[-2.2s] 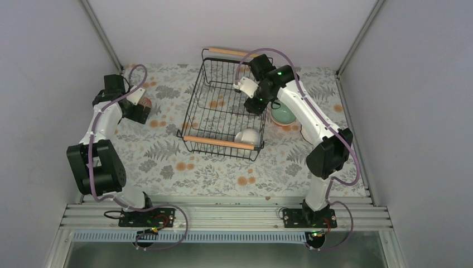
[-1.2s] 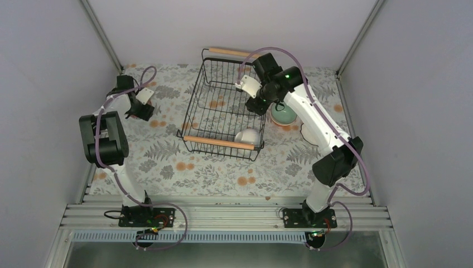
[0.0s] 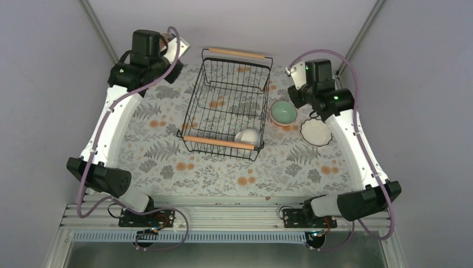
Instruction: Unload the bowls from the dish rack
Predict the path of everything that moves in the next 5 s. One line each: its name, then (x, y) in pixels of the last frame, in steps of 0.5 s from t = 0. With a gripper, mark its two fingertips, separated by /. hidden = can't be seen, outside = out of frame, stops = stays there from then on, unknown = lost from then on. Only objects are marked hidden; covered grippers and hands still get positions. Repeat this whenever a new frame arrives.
red patterned bowl: (162, 50) (199, 61) (225, 80) (243, 90) (252, 91) (257, 91) (259, 92) (258, 90) (260, 86) (275, 78) (298, 84)
robot's left gripper: (176, 60)/(177, 61) (219, 73)/(220, 74) (243, 101)/(244, 102) (246, 106)/(246, 107) (250, 106)/(250, 107) (255, 104)/(254, 106) (256, 106)/(256, 107) (256, 104)/(255, 105) (259, 88)/(253, 109) (239, 58)/(249, 86) (166, 54)/(190, 64)
robot's right gripper: (293, 90)/(303, 85) (287, 93)/(297, 88) (289, 58)/(299, 55) (281, 80)/(286, 75) (272, 85)/(279, 77) (264, 87)/(271, 79) (261, 82)/(266, 76) (264, 81)/(265, 80) (265, 83)/(265, 82) (293, 67)/(294, 66) (315, 83)/(316, 83)

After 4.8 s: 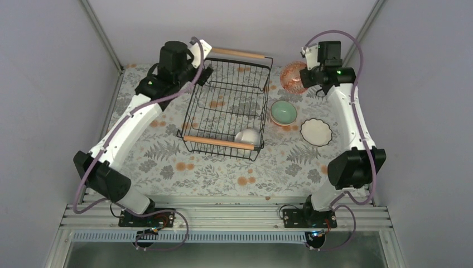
red patterned bowl: (295, 77) (303, 97) (311, 117) (315, 130) stops
robot's left gripper: (186, 47)/(209, 65) (141, 57)/(166, 61) (134, 70)/(159, 72) (134, 69)/(159, 71) (134, 70)/(159, 73) stops
robot's right gripper: (309, 73)/(309, 73) (329, 109)/(330, 109) (331, 127)/(332, 126) (324, 131)/(324, 131) (324, 130)/(325, 130) (324, 131)/(328, 130) (328, 130)/(335, 129) (322, 115)/(330, 112) (311, 106)/(315, 105) (327, 127)/(331, 126) (322, 133)/(326, 132)

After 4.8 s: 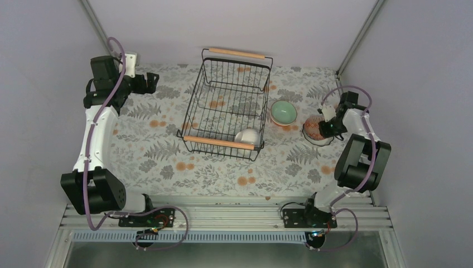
robot's left gripper: (134, 73)/(158, 76) (135, 73)/(158, 76) (134, 73)/(157, 76) (133, 72)/(157, 76) (131, 72)/(155, 76) (132, 73)/(155, 76) (134, 72)/(157, 76) (142, 76)/(163, 80) (147, 77)/(168, 83) (159, 81)/(180, 89) (170, 81)/(190, 91)
robot's right gripper: (321, 133)/(325, 133) (320, 138)/(324, 138) (322, 132)/(325, 131) (317, 134)/(320, 133) (310, 133)/(313, 133) (309, 132)/(312, 132) (312, 112)/(321, 109) (269, 101)/(277, 92) (250, 113)/(256, 101) (255, 121)/(260, 110) (244, 129)/(249, 118)

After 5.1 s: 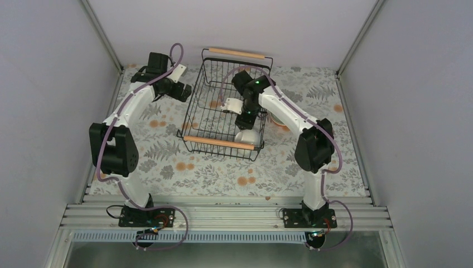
small white bowl: (248, 138) (248, 138) (248, 139) (248, 139) (247, 138) (244, 135) (238, 130) (231, 125) hidden hidden hidden
robot's left gripper: (171, 84)/(190, 93) (172, 84)/(192, 94) (175, 85)/(194, 95) (179, 87)/(198, 98) stops
robot's right gripper: (242, 129)/(246, 117) (245, 132)/(248, 120) (247, 136)/(250, 124) (245, 141)/(247, 129) (242, 139)/(244, 127) (239, 136)/(241, 125) (229, 126)/(231, 114) (227, 124)/(230, 113) (225, 138)/(226, 127) (223, 142)/(223, 133) (225, 134)/(225, 133)

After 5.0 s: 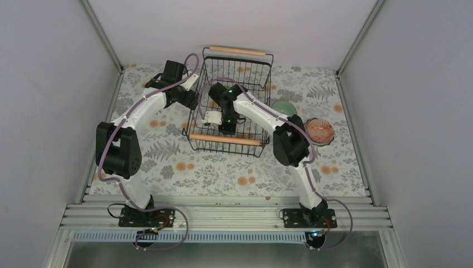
robot's left gripper: (180, 90)/(199, 101) (176, 85)/(196, 96) (170, 78)/(191, 91) stops
robot's right gripper: (225, 134)/(225, 133) (229, 120)/(230, 119) (276, 91)/(277, 91) (313, 123)/(313, 123) (316, 130)/(317, 129) (311, 131)/(311, 131) (307, 134)/(314, 130) (309, 128)/(314, 126) (310, 132)/(312, 131) (309, 133)/(311, 131) (298, 115)/(318, 105)

